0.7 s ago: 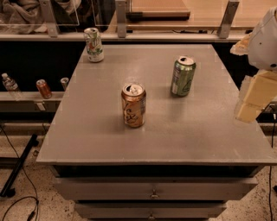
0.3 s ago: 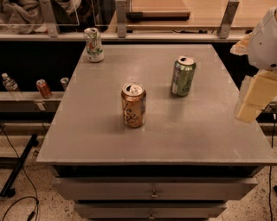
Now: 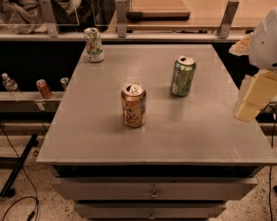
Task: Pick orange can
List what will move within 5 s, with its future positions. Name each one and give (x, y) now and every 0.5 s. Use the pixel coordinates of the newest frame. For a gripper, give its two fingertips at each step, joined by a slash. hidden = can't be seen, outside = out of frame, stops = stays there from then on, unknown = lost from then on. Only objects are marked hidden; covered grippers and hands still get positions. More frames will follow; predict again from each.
robot gripper: (237, 120)/(230, 51) (228, 127)/(221, 66) (211, 134)/(208, 78) (208, 131)/(205, 76) (191, 131)/(189, 75) (168, 130)/(169, 75) (151, 129)/(154, 75) (139, 129)/(142, 76) (131, 130)/(132, 78) (126, 132)/(126, 81) (122, 128)/(124, 85)

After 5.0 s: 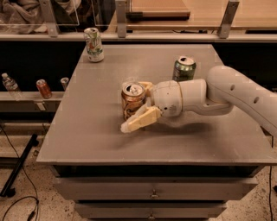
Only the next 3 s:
orange can: (134, 105) (134, 103) (135, 102) (139, 97) (145, 87) (151, 76) (153, 70)
robot gripper: (122, 128)/(124, 85) (120, 120)/(124, 90) (120, 115)/(124, 92) (124, 110)/(128, 87) (132, 100)/(135, 76) (138, 90)/(142, 65) (139, 85)/(143, 59)

